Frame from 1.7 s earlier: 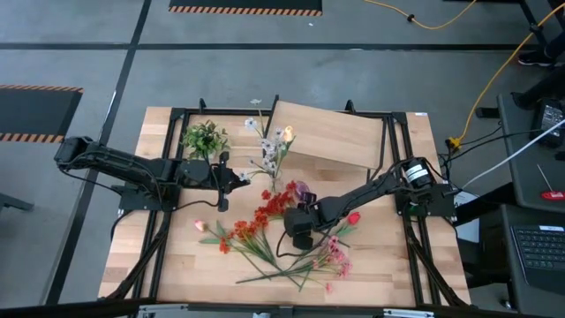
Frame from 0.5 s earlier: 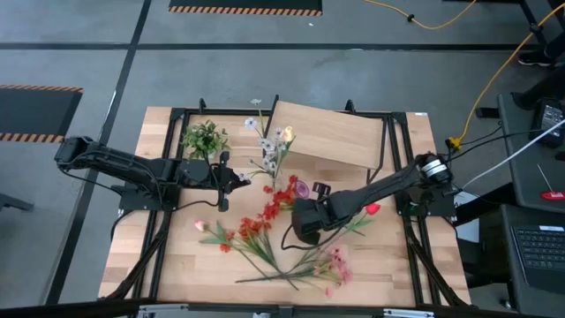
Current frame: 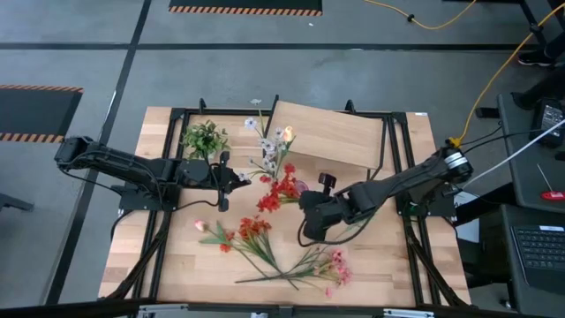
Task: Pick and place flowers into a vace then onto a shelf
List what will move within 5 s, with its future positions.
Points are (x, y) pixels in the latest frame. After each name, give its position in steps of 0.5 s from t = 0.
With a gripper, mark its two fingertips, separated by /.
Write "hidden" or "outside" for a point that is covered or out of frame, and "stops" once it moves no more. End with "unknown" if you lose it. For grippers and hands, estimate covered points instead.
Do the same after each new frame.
red flower bunch: (282, 190) (284, 187) (287, 184) (288, 174) (285, 160) (277, 149) (277, 145) (276, 150) (274, 155) (272, 161) (276, 163)
robot's right gripper: (304, 203)/(304, 202) (292, 203)/(292, 202) (295, 197)/(295, 197) (297, 184)/(297, 183) (280, 166)/(280, 165) (274, 153)/(274, 152) (277, 156)/(277, 155) (277, 160)/(277, 159) (275, 165)/(275, 163) (275, 173)/(274, 168) (280, 178)/(278, 166)

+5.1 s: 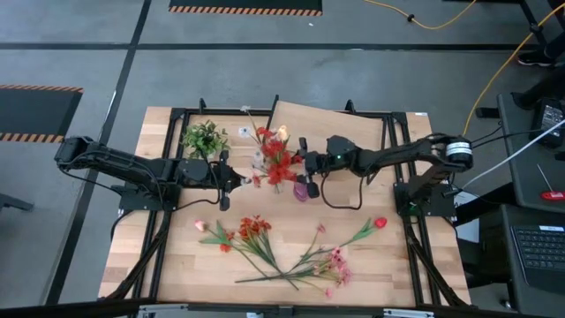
robot's left gripper: (252, 181)/(252, 181) (252, 182)/(252, 183) (252, 182)/(252, 183) (252, 182)/(252, 183) (252, 181)/(252, 182) (252, 177)/(252, 177) (252, 177)/(252, 177) (252, 177)/(252, 177) (251, 184)/(251, 184) (248, 191)/(248, 191) (243, 194)/(243, 194)
robot's right gripper: (282, 178)/(281, 166) (294, 171)/(293, 159) (307, 172)/(307, 162) (310, 181)/(309, 178) (312, 184)/(312, 183) (313, 193)/(313, 193) (314, 195)/(314, 194) (316, 196)/(316, 196) stops

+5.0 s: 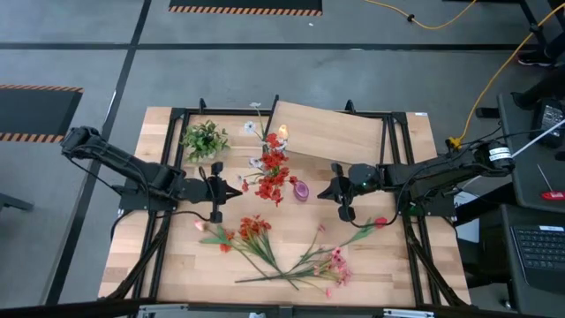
robot's right gripper: (318, 197)/(318, 197) (318, 197)/(318, 197) (318, 197)/(318, 197) (320, 198)/(320, 197) (330, 212)/(330, 211) (342, 223)/(342, 222) (357, 232)/(357, 231) (354, 238)/(354, 232) (354, 243)/(354, 235) (355, 244)/(355, 236) (357, 237)/(357, 236)

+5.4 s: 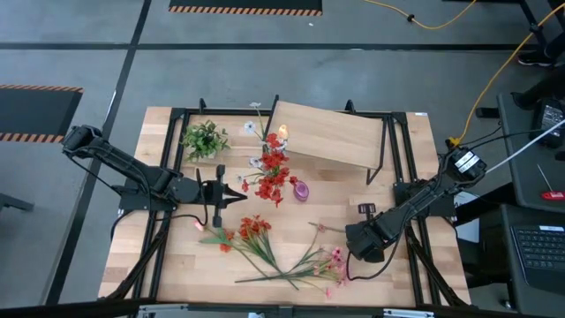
red tulip: (356, 232) (347, 224) (339, 216) (331, 209) (326, 201) (321, 199) (319, 197) (319, 197) (318, 197) (321, 197) (324, 195)
robot's left gripper: (248, 198)/(248, 198) (248, 197)/(248, 197) (256, 203)/(255, 208) (274, 214)/(274, 223) (280, 219)/(280, 227) (277, 212)/(278, 221) (276, 214)/(277, 223) (277, 217)/(278, 219) stops
robot's right gripper: (364, 233)/(364, 232) (366, 220)/(366, 220) (352, 214)/(352, 214) (340, 205)/(340, 205) (325, 206)/(325, 206) (319, 205)/(319, 205) (316, 203)/(316, 203) (315, 204)/(315, 204) (312, 206)/(311, 203) (309, 213)/(306, 207) (319, 224)/(319, 223)

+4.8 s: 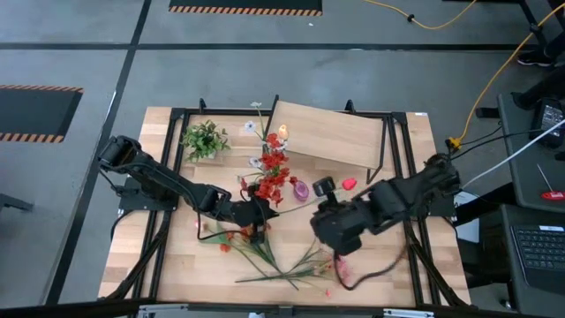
red tulip: (324, 196) (325, 192) (326, 188) (326, 187) (330, 202) (332, 202) (333, 193) (334, 195) (340, 187) (342, 176) (329, 160)
robot's left gripper: (279, 215)/(279, 215) (279, 218)/(279, 218) (285, 212)/(285, 212) (287, 210)/(287, 210) (287, 215)/(287, 215) (287, 213)/(287, 213) (289, 204)/(289, 204) (289, 203)/(289, 203) (283, 215)/(283, 221) (262, 216)/(263, 223) (253, 203)/(255, 209)
robot's right gripper: (317, 216)/(316, 214) (321, 235)/(321, 235) (323, 242)/(323, 242) (315, 221)/(315, 221) (313, 215)/(312, 211) (312, 210)/(311, 199) (312, 209)/(311, 198) (312, 202)/(312, 202) (320, 198)/(320, 198) (325, 181)/(325, 181) (313, 169)/(313, 169)

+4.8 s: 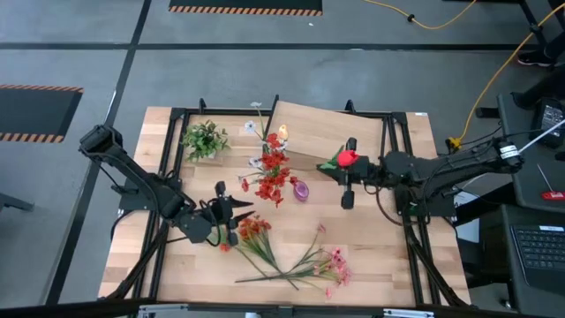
red tulip: (333, 163) (323, 157) (311, 156) (298, 160) (295, 164) (294, 169) (294, 173) (291, 183) stops
robot's left gripper: (254, 205)/(255, 211) (254, 200)/(256, 207) (254, 196)/(256, 202) (254, 195)/(256, 202) (254, 195)/(256, 201) (254, 195)/(256, 201) (256, 184)/(258, 190) (256, 178)/(259, 184) (261, 171)/(265, 183) (270, 174)/(274, 187) (273, 169)/(277, 181)
robot's right gripper: (317, 169)/(317, 169) (311, 163)/(311, 163) (302, 165)/(302, 165) (291, 169)/(291, 168) (289, 172)/(289, 168) (291, 177)/(292, 168) (298, 178)/(299, 168) (308, 175)/(309, 166) (319, 179)/(320, 170) stops

